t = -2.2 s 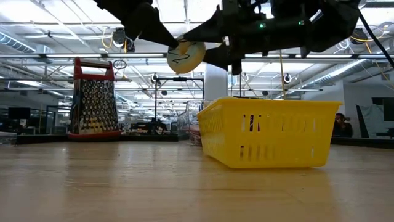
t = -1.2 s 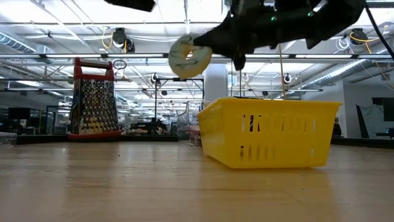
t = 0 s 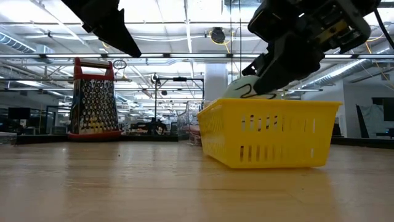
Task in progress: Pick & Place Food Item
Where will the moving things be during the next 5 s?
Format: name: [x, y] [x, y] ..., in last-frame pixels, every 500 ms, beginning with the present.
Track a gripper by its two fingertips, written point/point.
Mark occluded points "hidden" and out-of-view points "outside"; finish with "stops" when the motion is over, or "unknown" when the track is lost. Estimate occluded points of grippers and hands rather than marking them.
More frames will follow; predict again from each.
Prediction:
white iced donut with chocolate drizzle: [249, 102] [243, 113] stops
blue iced donut with sprinkles: hidden hidden hidden hidden hidden [68, 73] [186, 42] [193, 41] [195, 40] [196, 39] [209, 46]
robot's left gripper: [138, 55]/[142, 55] [138, 55]/[142, 55] [115, 63]/[104, 45] outside outside [99, 73]/[95, 70] [185, 38]/[186, 38] [187, 39]/[188, 39] [187, 40]/[188, 40] [187, 40]/[188, 40] [181, 8]/outside
robot's right gripper: [258, 88]/[253, 91] [260, 92]/[244, 96] [260, 62]/[242, 69] [261, 12]/[243, 20] [257, 15]/[240, 21] [255, 12]/[240, 26] [216, 33]/[218, 42] [203, 29]/[208, 45] [201, 25]/[203, 37] [203, 34]/[204, 36] [206, 25]/[206, 27]

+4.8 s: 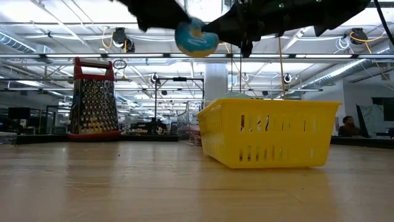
blue iced donut with sprinkles: [197, 38] [227, 58] [258, 79] [272, 94] [276, 107] [277, 109] [276, 109] [268, 110] [264, 109] [268, 108] [268, 108]
robot's left gripper: [189, 30]/[191, 24] [168, 8]/outside [173, 27]/[175, 15] [173, 29]/[176, 16] [173, 28]/[176, 15] [170, 27]/[172, 15] [171, 27]/[173, 15] [171, 26]/[173, 14] [171, 25]/[173, 13] outside [103, 8]/outside
robot's right gripper: [203, 34]/[204, 35] outside [270, 56]/[268, 58] [265, 77]/[260, 80] [268, 64]/[249, 76] [290, 32]/[261, 49] [312, 60]/[277, 69] [287, 88]/[262, 90] [268, 72]/[254, 69] outside/[284, 1] [329, 3]/[315, 18]

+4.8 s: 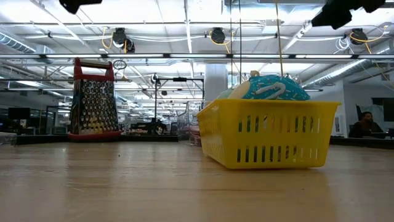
robot's left gripper: outside [91, 9]/outside [85, 24]/[62, 6] [81, 22]/[54, 4] [83, 24]/[57, 8] stops
robot's right gripper: [326, 10]/[312, 22] [330, 3]/[318, 17] [342, 6]/[329, 21] [334, 15]/[323, 29] [333, 37]/[319, 49] [332, 45]/[316, 54] [320, 60]/[307, 68] [319, 58]/[306, 64] stops

